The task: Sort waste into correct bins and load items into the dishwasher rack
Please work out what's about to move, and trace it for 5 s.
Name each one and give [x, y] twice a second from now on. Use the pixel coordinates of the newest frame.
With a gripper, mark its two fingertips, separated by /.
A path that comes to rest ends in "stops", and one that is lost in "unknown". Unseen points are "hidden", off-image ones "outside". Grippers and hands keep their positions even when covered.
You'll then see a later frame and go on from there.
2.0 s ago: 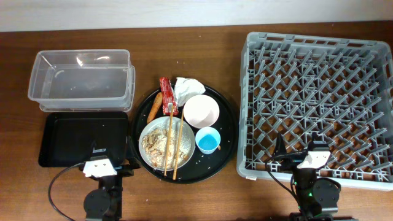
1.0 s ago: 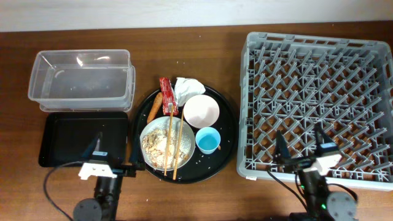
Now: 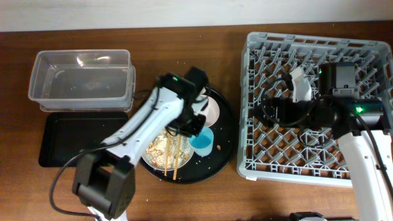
blue cup: [201, 141] [203, 79] [254, 76] [334, 127] stops
pink bowl: [201, 111] [201, 111] [201, 111] [201, 111] [201, 111] [201, 111] [201, 111] [201, 111] [201, 112] [220, 107] [301, 77]
robot's left gripper: [192, 138]/[192, 138] [183, 83]/[183, 83] [192, 88]/[197, 87] [183, 92]/[197, 92] [35, 106]/[77, 90] [64, 92]/[101, 81] [64, 102]/[103, 94] [62, 100]/[102, 91] [84, 94]/[122, 91] stops
robot's right gripper: [253, 112]/[278, 113] [226, 100]/[230, 85] [239, 91]/[244, 84] [324, 120]/[344, 136] [202, 116]/[214, 115] [334, 86]/[360, 100] [198, 114]/[218, 110] [353, 101]/[375, 117] [220, 100]/[234, 100] [234, 101]/[234, 101] [362, 84]/[362, 84]

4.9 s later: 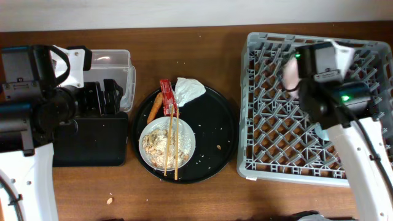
pink bowl: [295, 77] [328, 81] [302, 93] [293, 96] [292, 96] [292, 96] [292, 96] [292, 96] hidden [292, 96] [292, 96]
wooden chopstick: [177, 144] [177, 144] [177, 144] [177, 144] [177, 144] [175, 144] [174, 144] [176, 144] [230, 92] [252, 104] [250, 105]
robot's right gripper: [328, 82]/[328, 82] [341, 79]/[341, 79] [297, 84]/[307, 81] [272, 60]/[305, 61] [211, 96]/[227, 93] [178, 135]/[187, 134] [176, 136]/[185, 134] [175, 142]/[177, 141] [231, 87]/[231, 87] [243, 94]/[256, 95] [159, 148]/[168, 144]

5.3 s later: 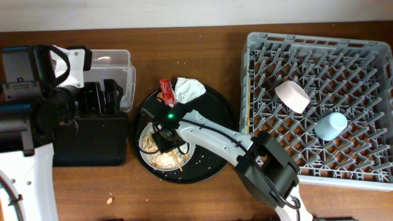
wooden chopstick: [166, 140] [189, 104] [240, 90] [255, 92] stops
red wrapper: [168, 96] [168, 96] [168, 96] [168, 96] [168, 96] [168, 96] [168, 96] [168, 96] [167, 94] [164, 89] [144, 77]
robot's left gripper: [84, 94]/[122, 91] [84, 94]/[122, 91] [84, 94]/[122, 91] [84, 94]/[122, 91] [84, 94]/[122, 91] [85, 94]/[122, 91] [85, 94]/[122, 91] [93, 73]/[129, 74] [165, 91]/[181, 90] [177, 92]/[177, 92] [107, 50]/[107, 50]
robot's right gripper: [165, 146]/[171, 143] [182, 134]/[182, 133] [254, 86]/[254, 86] [234, 83]/[254, 81] [302, 120]/[348, 116] [288, 127]/[320, 131] [283, 132]/[313, 135] stops

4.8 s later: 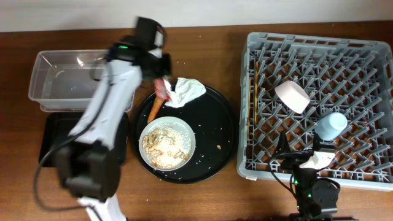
red wrapper: [161, 86] [135, 79] [119, 84] hidden [115, 85] [115, 85] [115, 85] hidden [115, 85] stops
crumpled white napkin: [186, 92] [186, 93] [187, 94] [158, 58] [99, 80] stops
carrot: [155, 107] hidden hidden [155, 107] [155, 107] [155, 107] [153, 104] [137, 100] [93, 138] [95, 149] [95, 149]
robot's left gripper: [163, 71]/[163, 71] [99, 64]/[121, 55] [178, 89]/[196, 94] [159, 61]/[159, 61] [104, 80]/[125, 74] [155, 100]/[167, 101] [156, 105]/[161, 106] [122, 93]/[127, 92] [82, 141]/[91, 129] [161, 118]/[176, 116] [196, 149]/[204, 152]

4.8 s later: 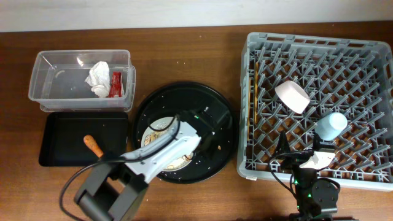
red wrapper: [115, 85] [115, 85] [115, 85] [115, 85] [116, 78] stops
crumpled white napkin: [99, 80] [99, 80] [99, 80] [99, 80] [99, 75] stops
grey plate: [170, 144] [170, 144] [170, 135] [123, 115] [107, 114] [90, 120] [113, 103] [179, 84] [245, 81] [257, 94] [261, 99]
rice and food scraps: [167, 147] [167, 147] [167, 138] [120, 117] [101, 131] [90, 140] [87, 142] stops
robot's left gripper: [198, 146]/[207, 150] [197, 149]/[202, 151] [194, 145]/[194, 145] [151, 108]/[151, 108] [111, 96]/[111, 96] [81, 106]/[81, 106] [84, 113]/[84, 113] [227, 67]/[227, 67] [245, 74]/[245, 74] [253, 90]/[256, 89] [171, 106]/[202, 111]

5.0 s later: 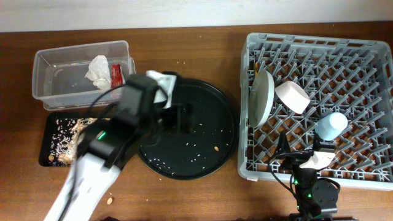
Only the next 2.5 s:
robot's left gripper: [171, 106]/[202, 111] [88, 132]/[130, 133] [89, 145]/[124, 140] [83, 143]/[118, 136] [81, 146]/[115, 138] [81, 146]/[115, 138]

